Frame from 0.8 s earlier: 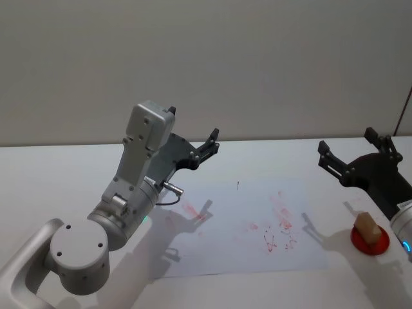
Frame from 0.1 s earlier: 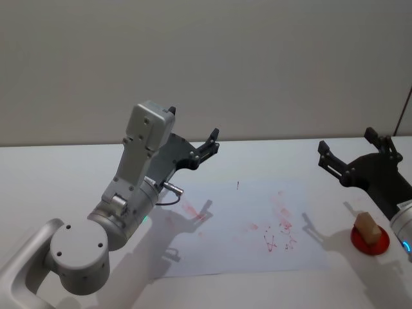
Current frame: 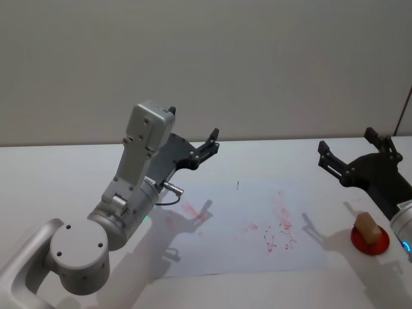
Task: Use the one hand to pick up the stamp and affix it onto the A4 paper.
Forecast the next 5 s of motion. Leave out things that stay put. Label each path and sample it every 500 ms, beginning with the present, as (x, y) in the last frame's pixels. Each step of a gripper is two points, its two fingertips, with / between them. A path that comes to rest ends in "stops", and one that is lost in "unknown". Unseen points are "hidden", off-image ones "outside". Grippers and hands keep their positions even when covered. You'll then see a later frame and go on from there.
wooden stamp: (368, 228) (368, 228) (368, 228) (368, 228) (368, 228) (368, 228) (368, 228) (368, 228) (371, 226) (355, 204) (313, 183)
robot's right gripper: (321, 148)/(365, 134) (321, 148)/(365, 134) (324, 159)/(368, 146) (346, 192)/(394, 184) (354, 207)/(402, 199) (352, 215)/(398, 208) (354, 225)/(399, 218) (359, 227)/(391, 222) (369, 226)/(381, 224) (353, 205)/(363, 203) (311, 184)/(321, 180)

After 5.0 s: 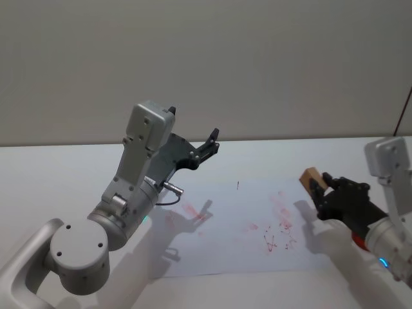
wooden stamp: (313, 183) (302, 198) (291, 212) (292, 204) (309, 181) (325, 158) (352, 193) (375, 220) (376, 220) (373, 221) (367, 222)
robot's right gripper: (311, 184)/(321, 180) (289, 203)/(297, 198) (285, 221)/(292, 216) (286, 211)/(294, 206) (291, 170)/(300, 165) (318, 160)/(328, 155) (345, 204)/(356, 200) (370, 233)/(381, 231) (371, 226)/(381, 224) (366, 232)/(376, 230) (364, 227)/(374, 224)

